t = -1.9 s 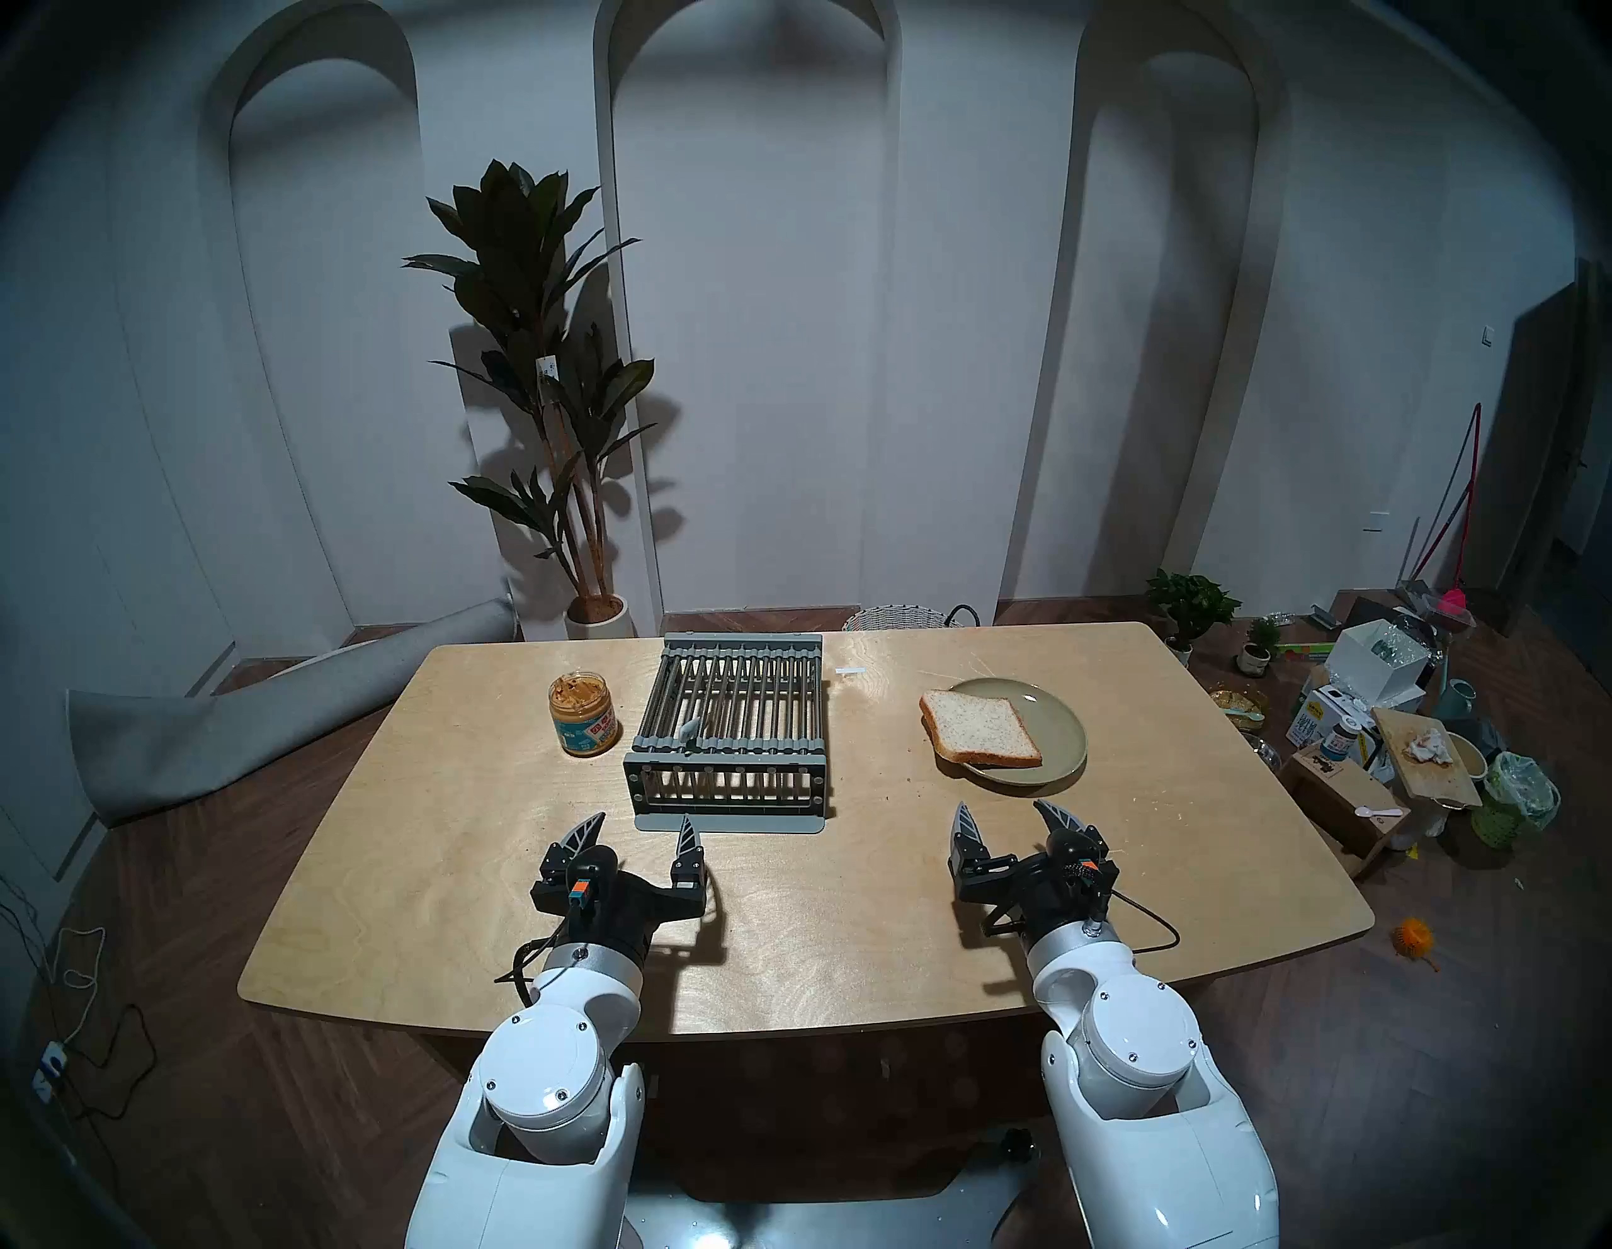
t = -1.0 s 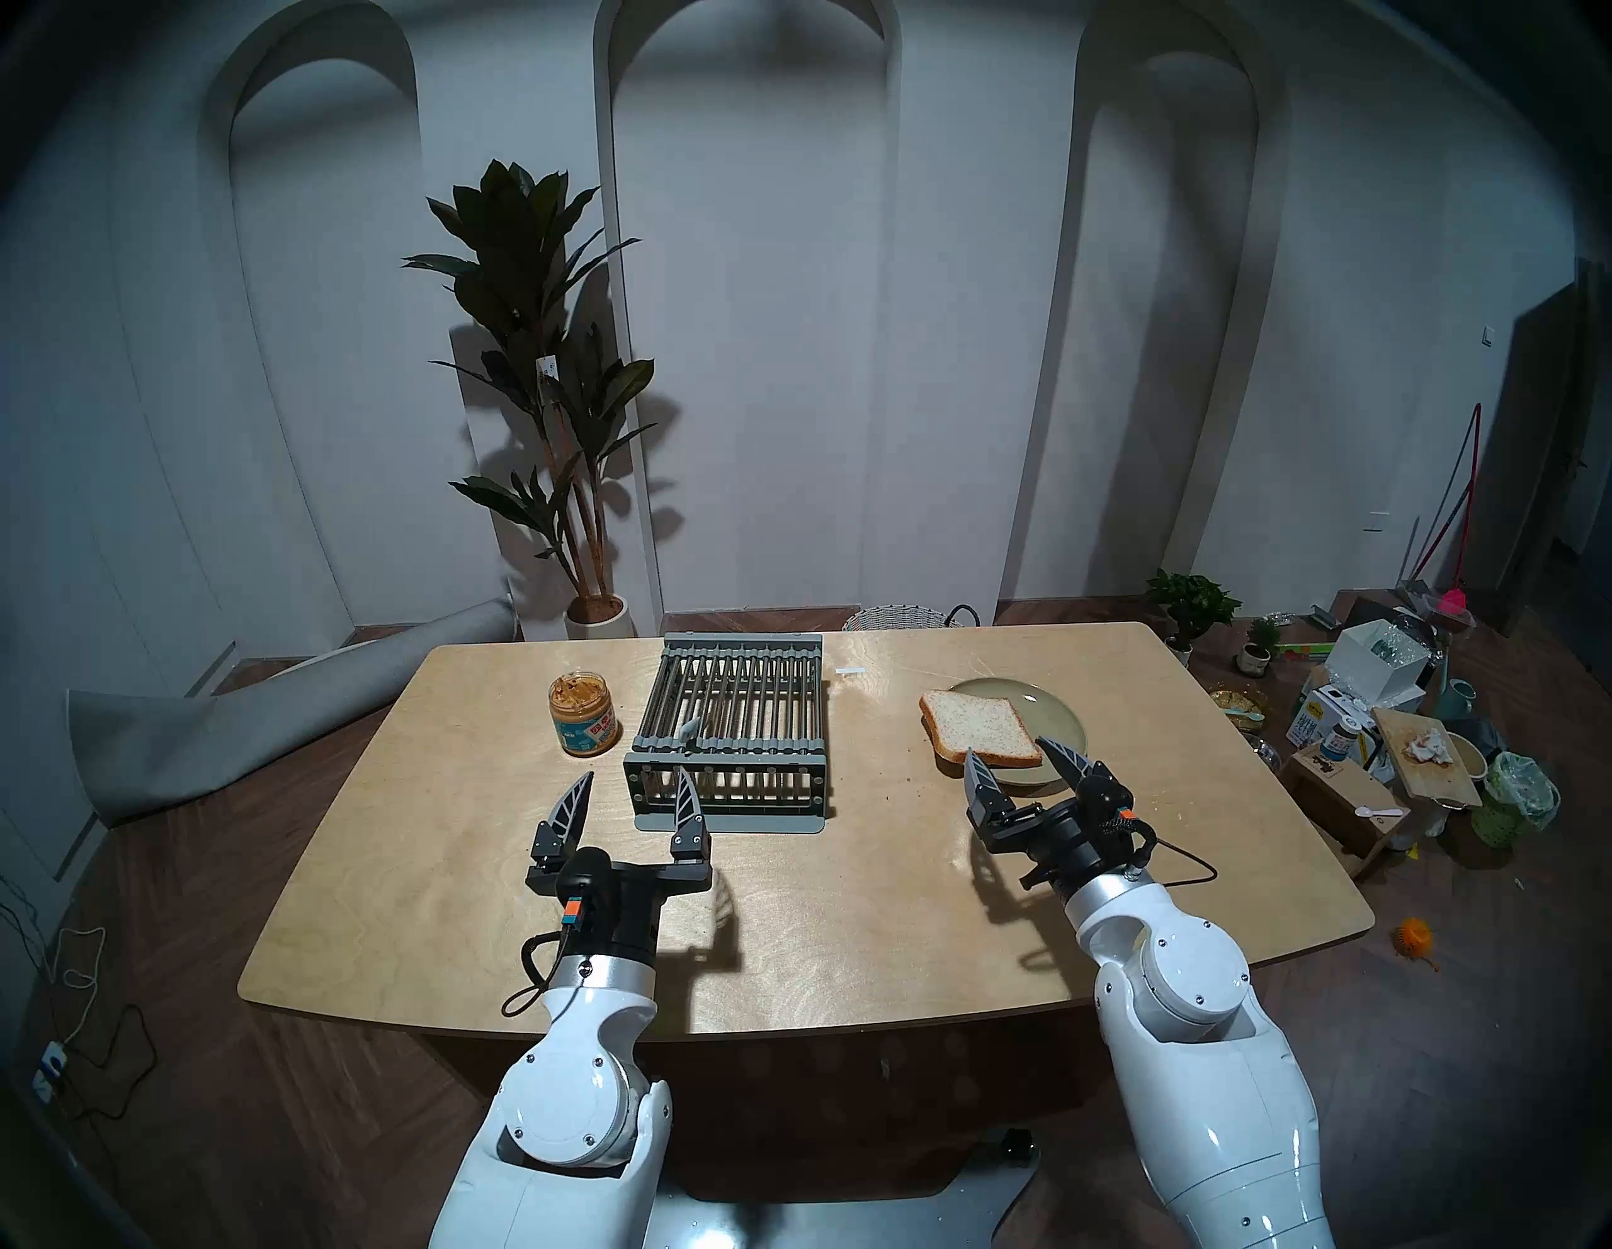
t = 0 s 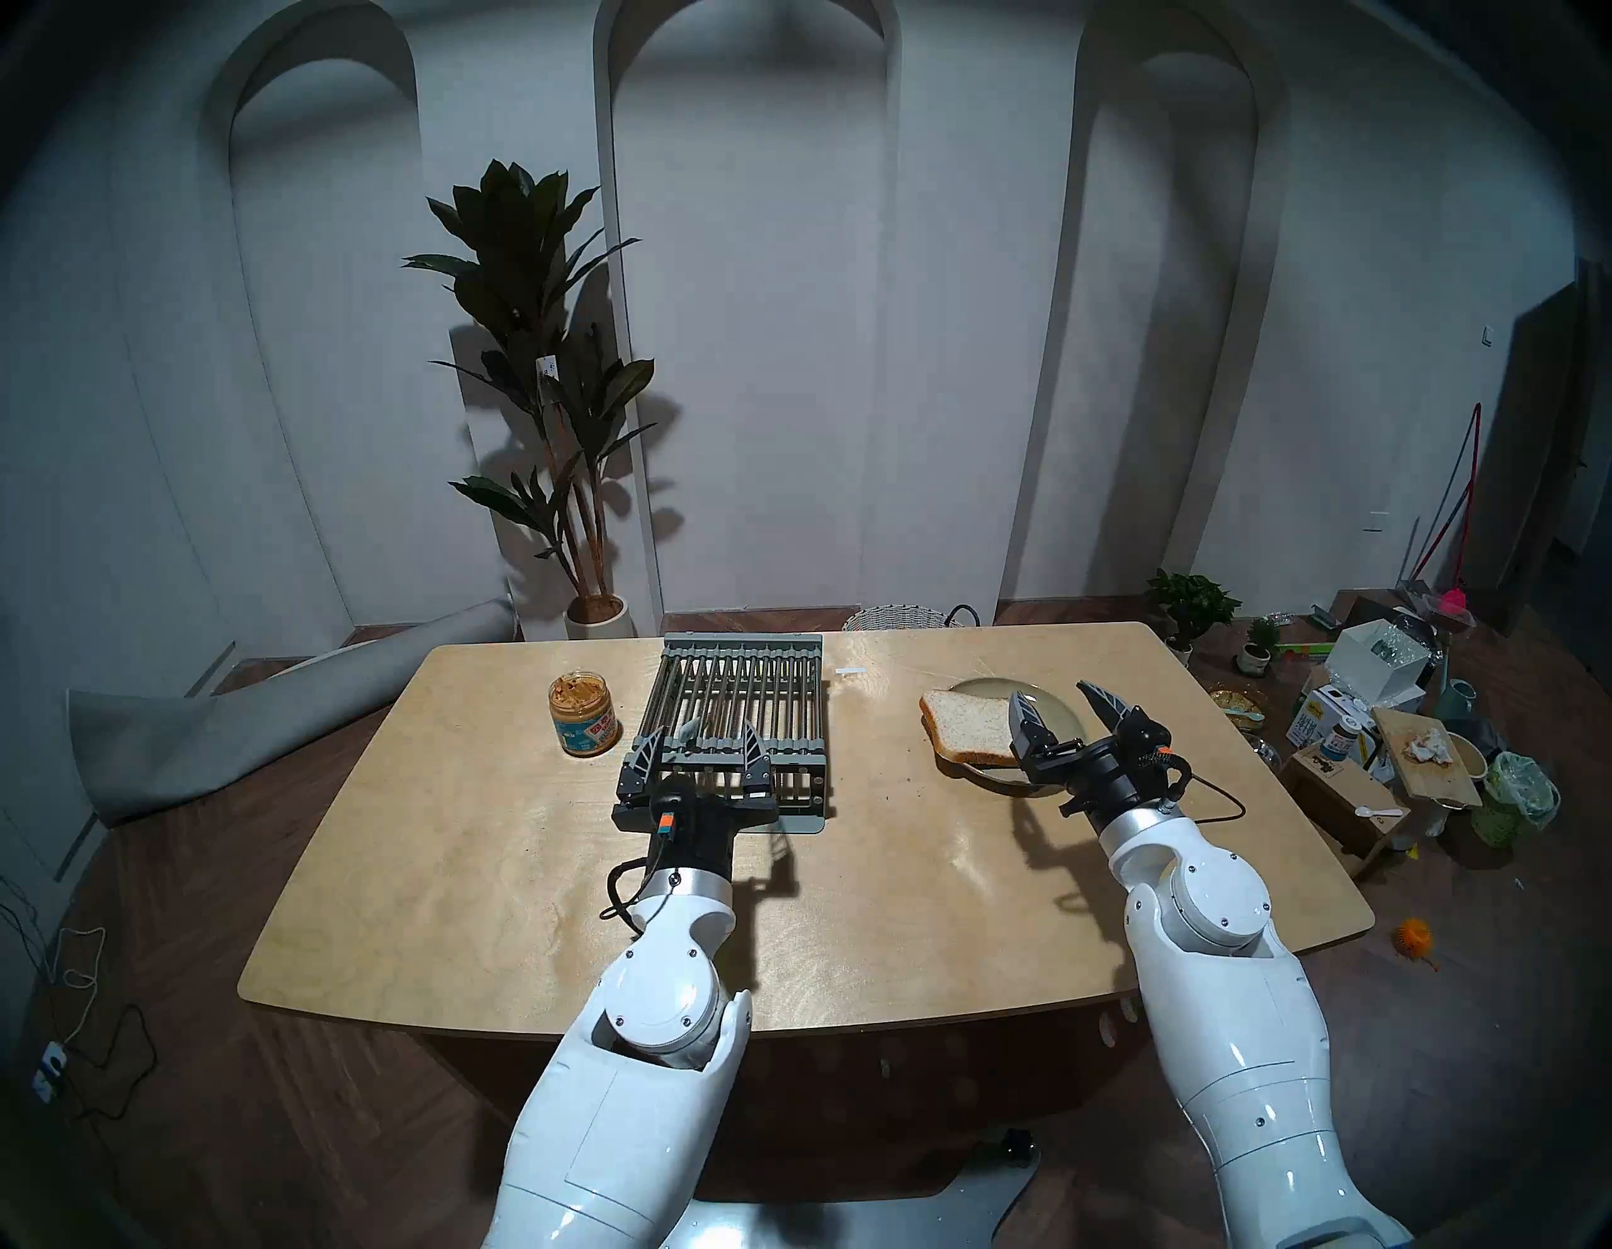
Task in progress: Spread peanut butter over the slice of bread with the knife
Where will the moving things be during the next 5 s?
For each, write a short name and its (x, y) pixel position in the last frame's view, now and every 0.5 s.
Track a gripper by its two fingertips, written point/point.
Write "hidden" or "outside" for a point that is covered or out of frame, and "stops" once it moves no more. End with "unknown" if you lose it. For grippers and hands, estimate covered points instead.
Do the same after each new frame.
robot's left gripper: (662, 730)/(739, 725) (650, 716)/(728, 703) (650, 721)/(724, 706) (657, 729)/(728, 714) (663, 721)/(734, 709) (671, 716)/(743, 704) (672, 713)/(741, 702) (667, 710)/(722, 702) (669, 708)/(708, 701) (677, 710)/(709, 703) (691, 712)/(694, 711)

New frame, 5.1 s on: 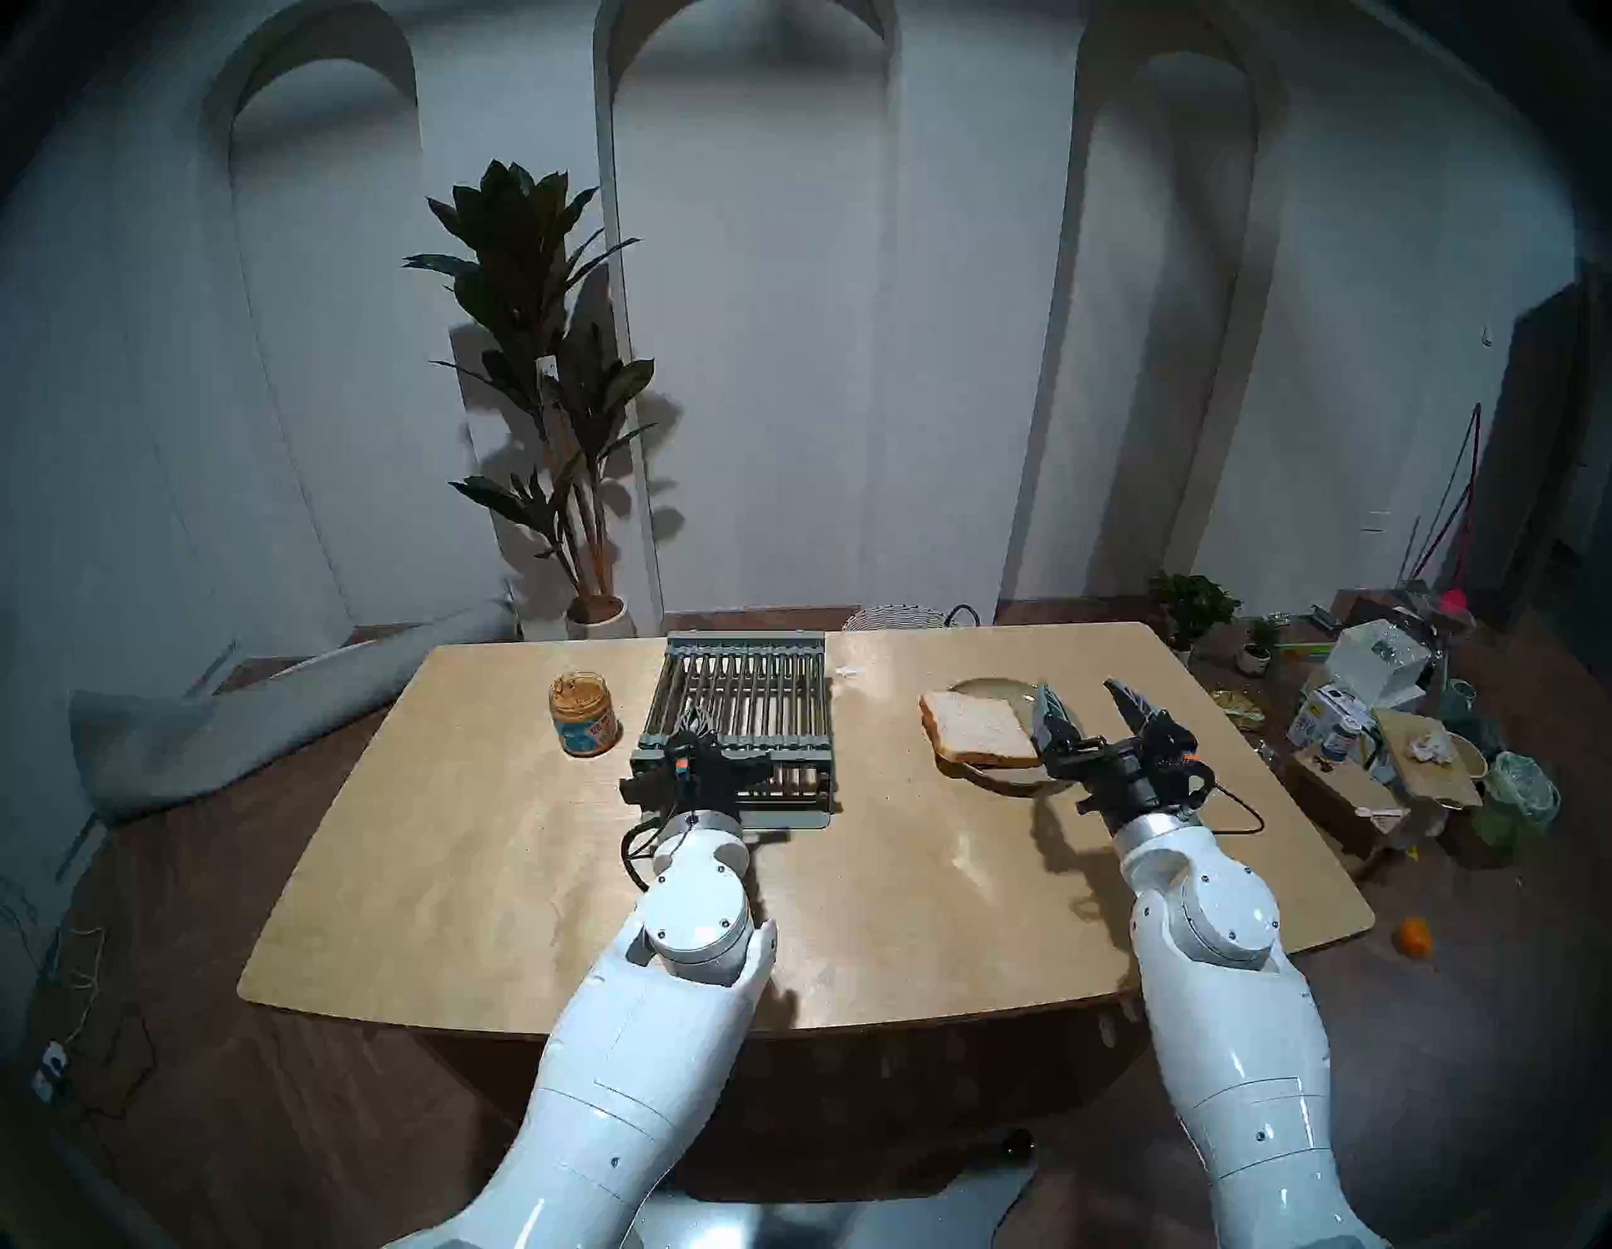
knife with pale blue handle: (695, 705) (698, 670) (698, 642) hidden hidden hidden hidden hidden hidden hidden hidden
robot's left gripper: (688, 712)/(691, 712) (688, 674)/(691, 674) (692, 633)/(695, 633) (665, 606)/(668, 606) (601, 620)/(604, 621) (596, 622)/(598, 623) (600, 622)/(602, 624) (606, 629)/(608, 631) (604, 639)/(605, 641) (618, 647)/(620, 649) (610, 656)/(611, 657)
robot's right gripper: (1095, 677)/(1032, 679) (1091, 677)/(1028, 679) (1089, 678)/(1027, 679) (1078, 679)/(1016, 682) (1052, 683)/(991, 686) (1037, 697)/(976, 701) stops

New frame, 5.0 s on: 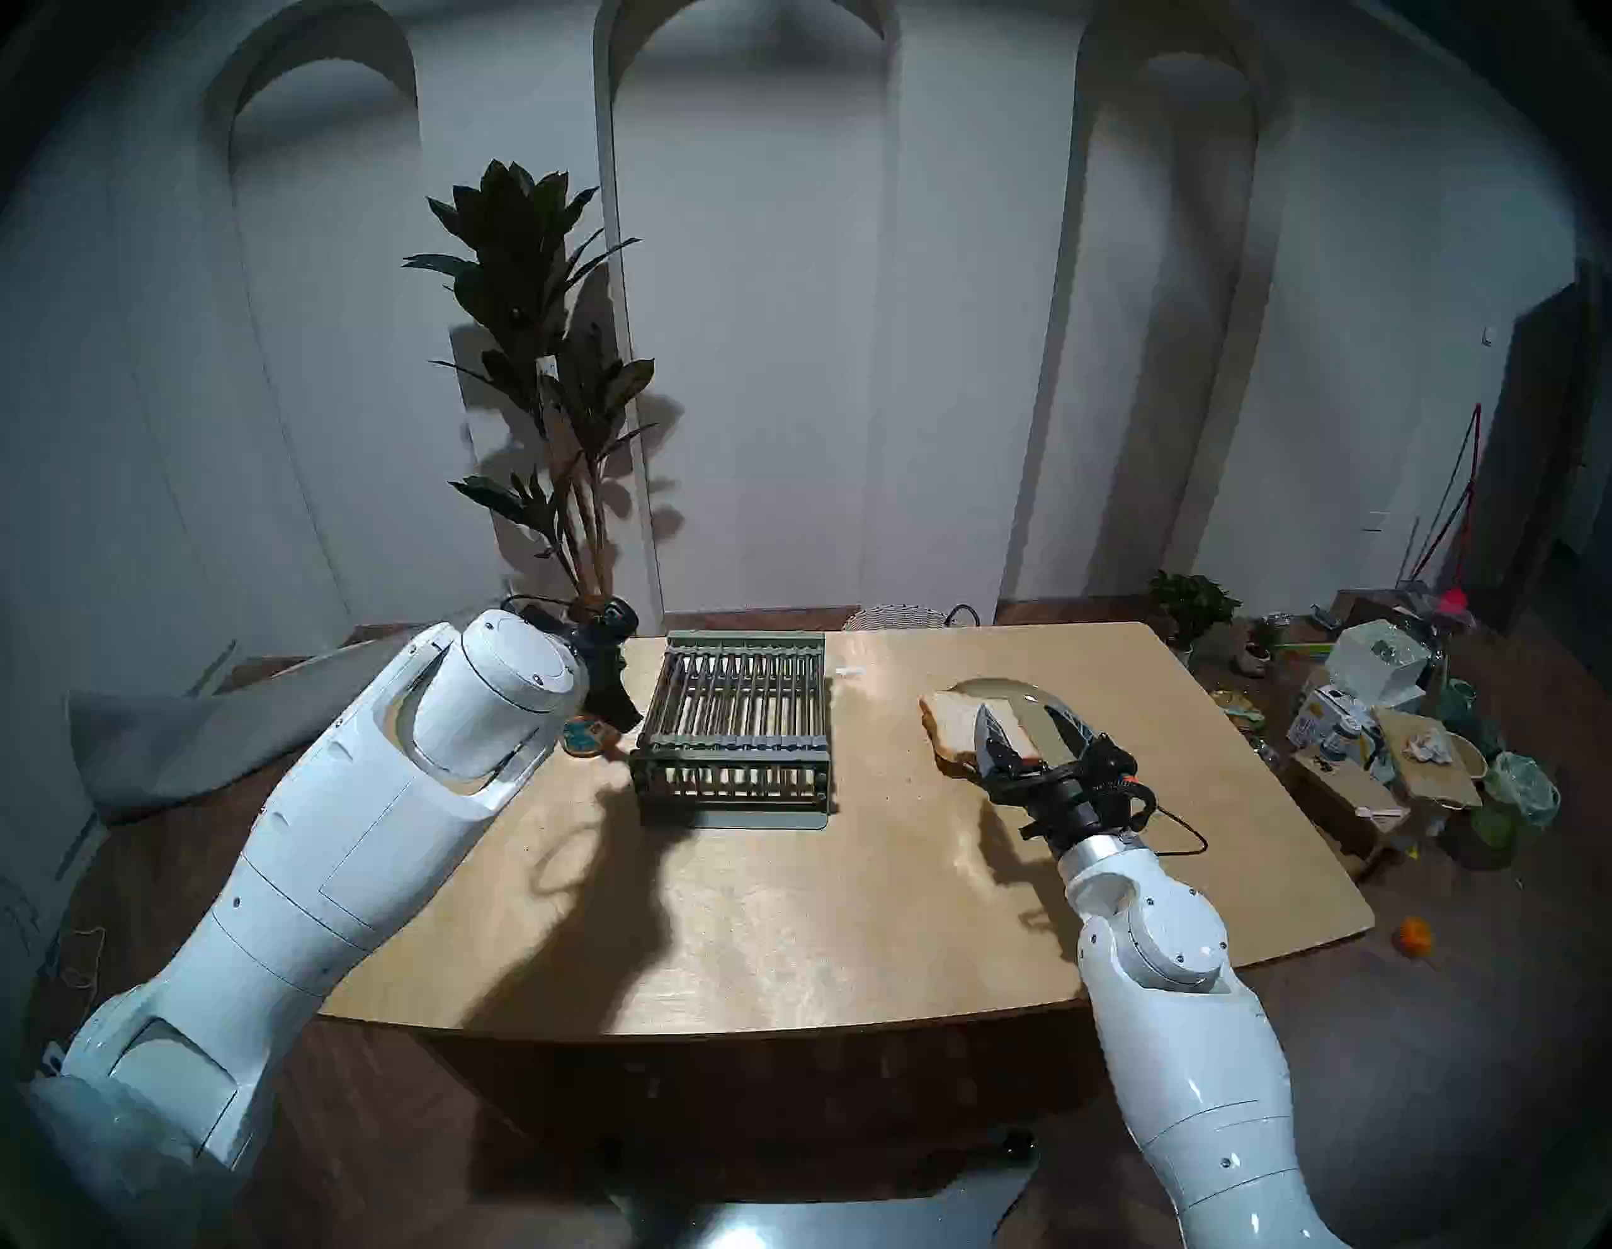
robot's left gripper: (610, 656)/(611, 657) (622, 659)/(623, 661) (624, 662)/(625, 664) (627, 663)/(628, 665) (623, 679)/(625, 681) (617, 685)/(618, 687) (614, 689)/(615, 690) (611, 681)/(611, 682) (608, 673)/(609, 675) (611, 664)/(612, 666) (613, 657)/(614, 659)

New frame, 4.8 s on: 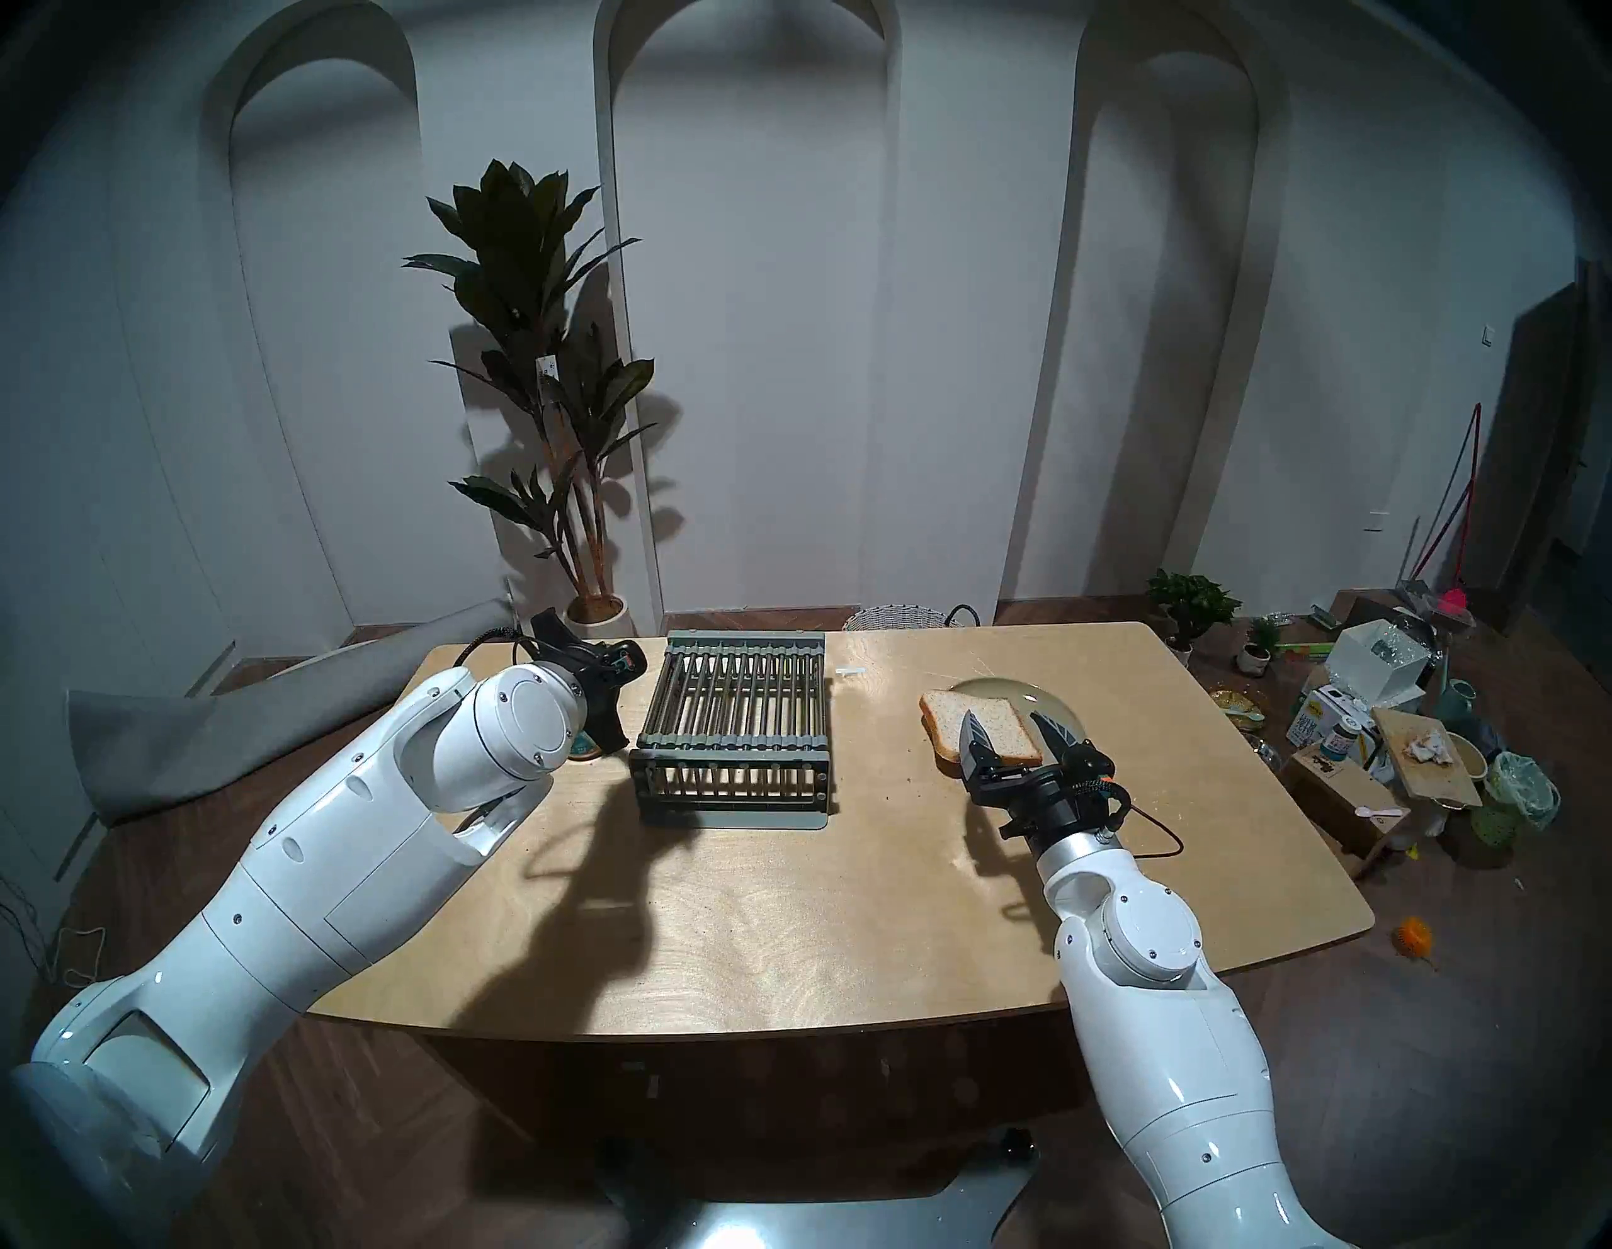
knife with pale blue handle: hidden hidden hidden hidden hidden hidden (604, 607) (630, 557) hidden (743, 539) (779, 553)
robot's left gripper: (614, 658)/(615, 660) (613, 660)/(614, 662) (616, 656)/(617, 658) (621, 660)/(622, 662) (643, 672)/(645, 674) (643, 645)/(644, 647) (661, 619)/(661, 621) (689, 553)/(690, 555) (753, 509)/(755, 511) (744, 485)/(747, 486) (751, 496)/(753, 497)
robot's right gripper: (1022, 710)/(960, 711) (1021, 712)/(959, 713) (1021, 713)/(960, 714) (1027, 713)/(966, 714) (1036, 712)/(975, 712) (1039, 712)/(979, 713) (1032, 714)/(972, 716) (1056, 677)/(995, 676) (1117, 621)/(1053, 618) (1144, 629)/(1078, 627) (1184, 652)/(1121, 645)

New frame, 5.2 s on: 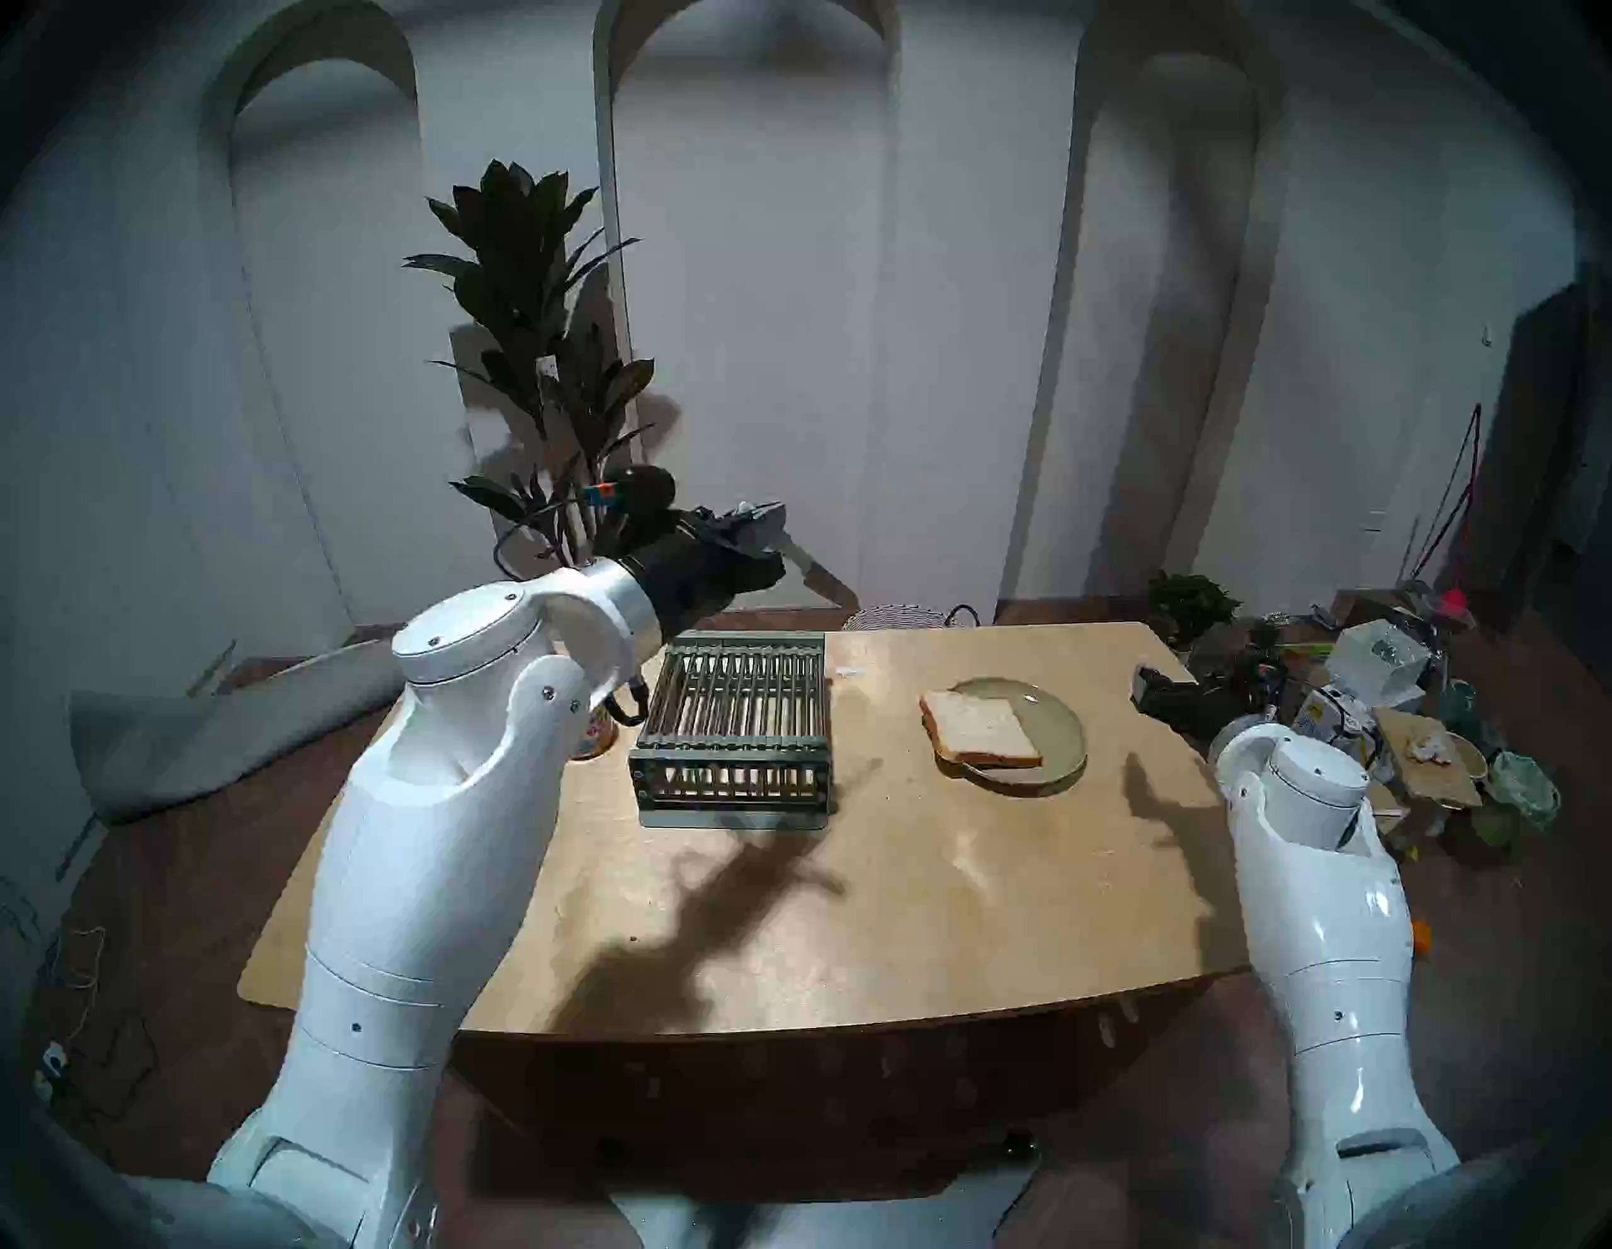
knife with pale blue handle: (803, 562) (868, 569) (899, 572) (908, 572) (915, 581) (933, 602) (949, 618) (952, 628) (952, 637) (957, 651) (953, 667)
robot's left gripper: (776, 506)/(778, 506) (831, 513)/(833, 512) (872, 526)/(873, 525) (867, 520)/(869, 519) (856, 529)/(857, 528) (881, 562)/(882, 561) (899, 574)/(900, 573) (897, 589)/(898, 588) (901, 593)/(903, 592) (907, 609)/(908, 607) (904, 628)/(905, 627)
robot's right gripper: (1193, 672)/(1131, 663) (1179, 728)/(1121, 712) (1156, 774)/(1110, 748) (1147, 748)/(1109, 721) (1128, 757)/(1091, 732) (1116, 764)/(1081, 736) (1105, 752)/(1071, 723) (1094, 754)/(1060, 724) (1084, 753)/(1057, 728) (1067, 754)/(1050, 739) (1061, 749)/(1053, 741)

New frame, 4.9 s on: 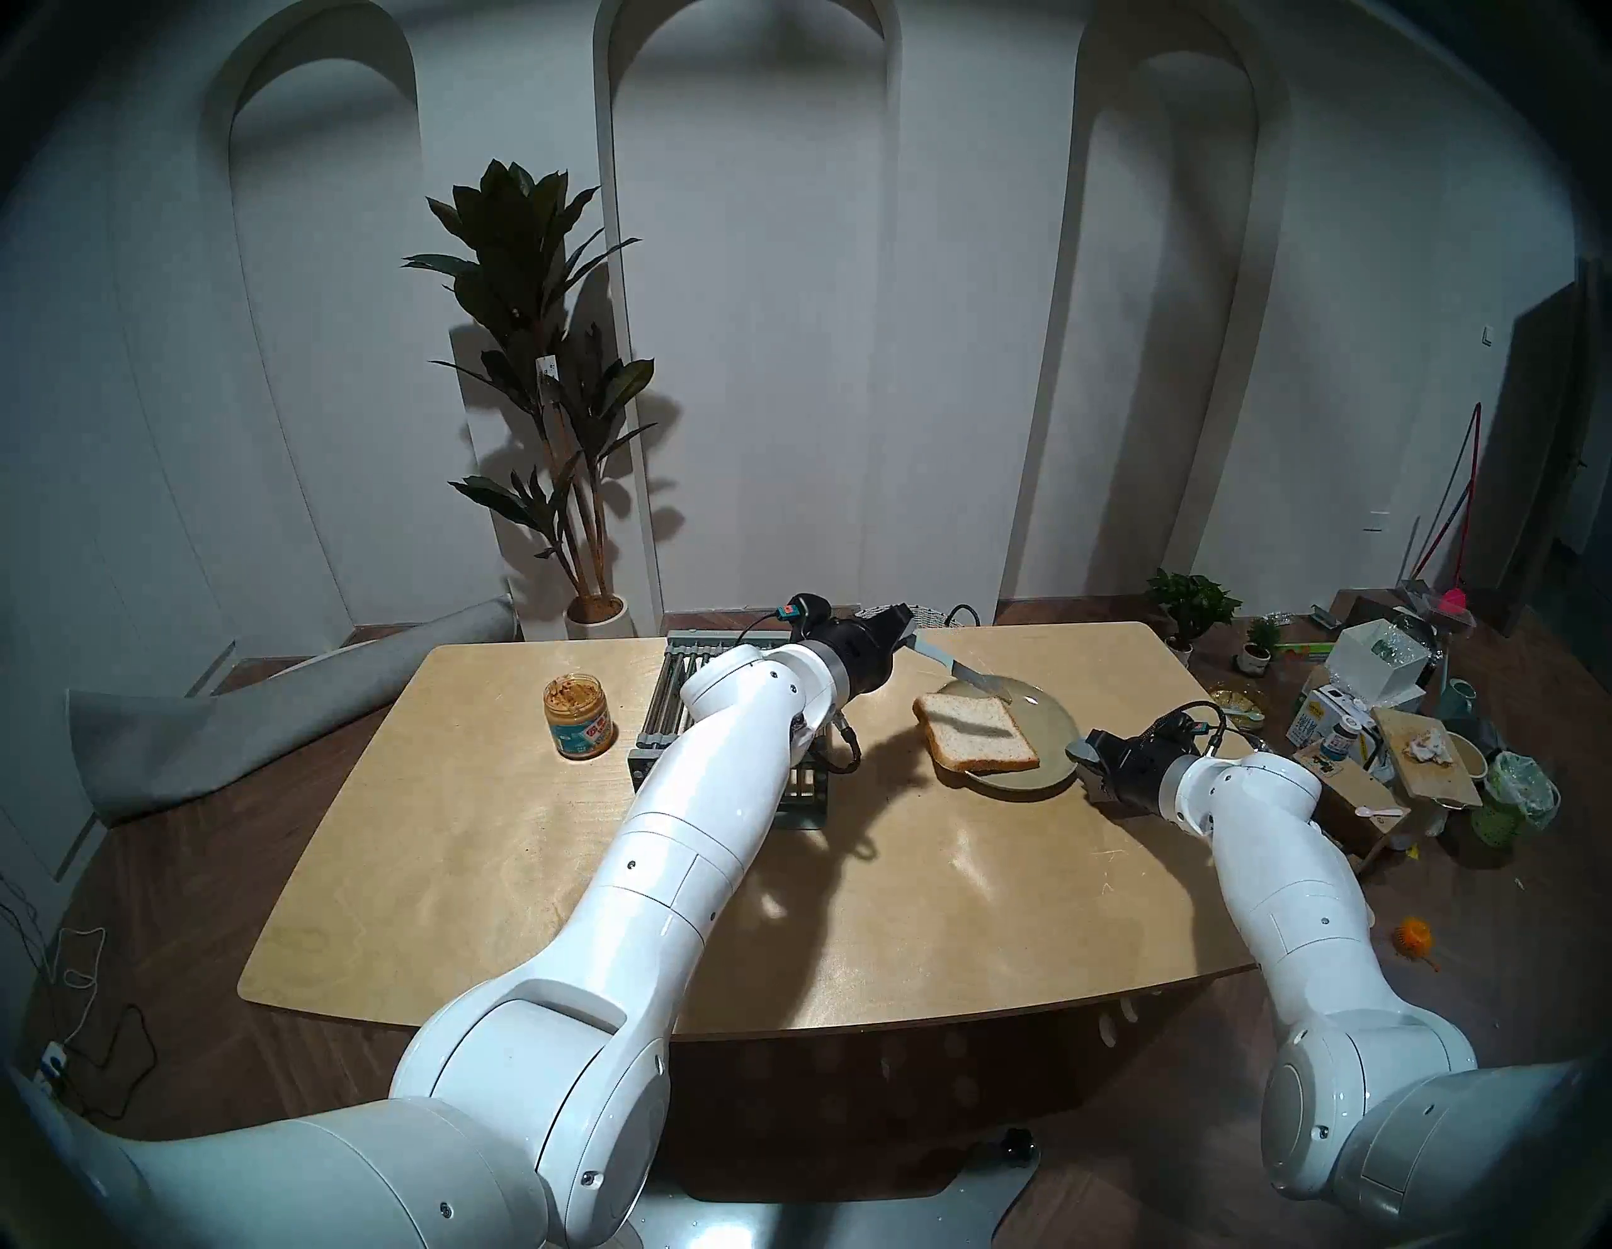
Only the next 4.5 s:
knife with pale blue handle: (955, 665) (944, 677) (946, 694) (948, 710) (952, 713) (950, 718) (950, 723) stops
slice of bread: (975, 733) (980, 766) (979, 761) stops
robot's left gripper: (906, 624)/(907, 623) (897, 635)/(899, 634) (896, 614)/(897, 613) (898, 671)/(899, 669) (900, 668)/(901, 667) (897, 679)/(898, 677) (897, 686)/(899, 685) stops

